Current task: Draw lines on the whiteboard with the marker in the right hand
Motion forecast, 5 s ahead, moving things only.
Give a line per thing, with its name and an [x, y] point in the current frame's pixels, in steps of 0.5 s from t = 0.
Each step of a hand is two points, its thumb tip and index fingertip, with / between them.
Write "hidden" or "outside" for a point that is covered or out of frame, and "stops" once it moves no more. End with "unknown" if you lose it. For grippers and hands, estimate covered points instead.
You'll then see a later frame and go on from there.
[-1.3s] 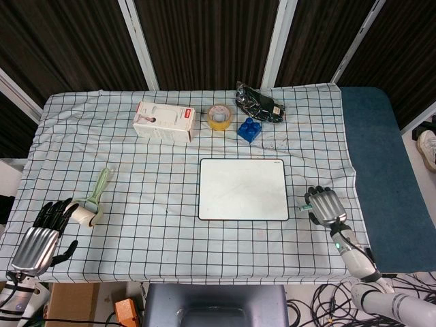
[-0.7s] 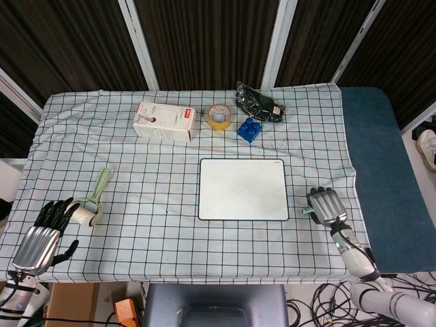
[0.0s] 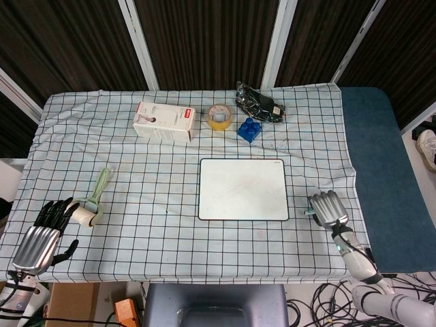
green marker pen: [320, 211] [320, 211] [282, 193] [247, 176] [247, 176] [248, 182] [256, 196] [257, 201] [257, 193] stops
right robot hand: [314, 215]/[311, 206] [313, 214]/[310, 206] [275, 193]/[276, 187] [240, 174]/[244, 170] [240, 175]/[244, 170] [242, 181]/[245, 176] [248, 196]/[251, 190] [250, 201]/[253, 195] [249, 193]/[252, 187] [247, 189]/[250, 184] [246, 191]/[249, 185]

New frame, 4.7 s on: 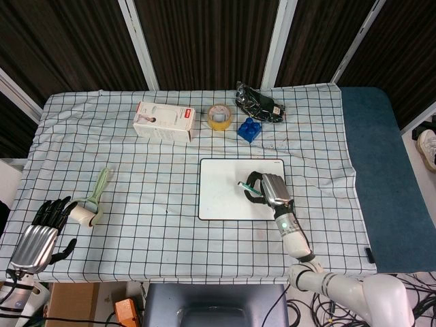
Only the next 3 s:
green marker pen: [254, 191] [255, 191] [260, 189] [272, 184] [289, 179] [318, 202] [323, 208]
right robot hand: [245, 191]/[249, 185] [246, 191]/[249, 185] [251, 189]/[254, 183] [263, 184]/[267, 178] [279, 180]/[283, 173] [311, 205]/[311, 197] [322, 218]/[313, 193]

